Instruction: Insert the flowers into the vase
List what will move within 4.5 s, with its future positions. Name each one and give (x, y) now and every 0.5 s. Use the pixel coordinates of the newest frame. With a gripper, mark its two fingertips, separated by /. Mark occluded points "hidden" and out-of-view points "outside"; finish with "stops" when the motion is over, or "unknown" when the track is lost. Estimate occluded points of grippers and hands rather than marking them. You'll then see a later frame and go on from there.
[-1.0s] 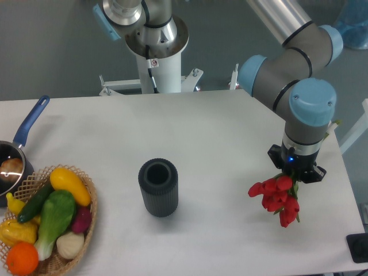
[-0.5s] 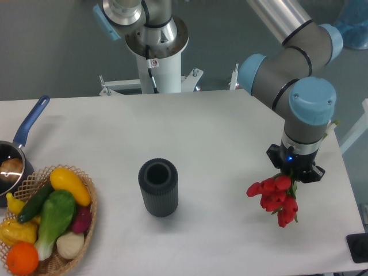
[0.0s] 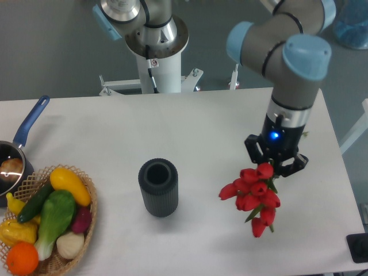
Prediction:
red tulip bouquet: (258, 191) (214, 191) (178, 158) (150, 133) (142, 131) (144, 145) (147, 155) (152, 164) (153, 170) (153, 172)
gripper: (271, 177)/(271, 177) (225, 187)/(225, 187) (180, 164)/(180, 164) (153, 138)/(153, 138) (143, 136)/(143, 136) (147, 150)/(147, 150) (151, 160)/(148, 157) (160, 169)/(152, 161) (170, 178)/(150, 157) (185, 179)/(158, 154)

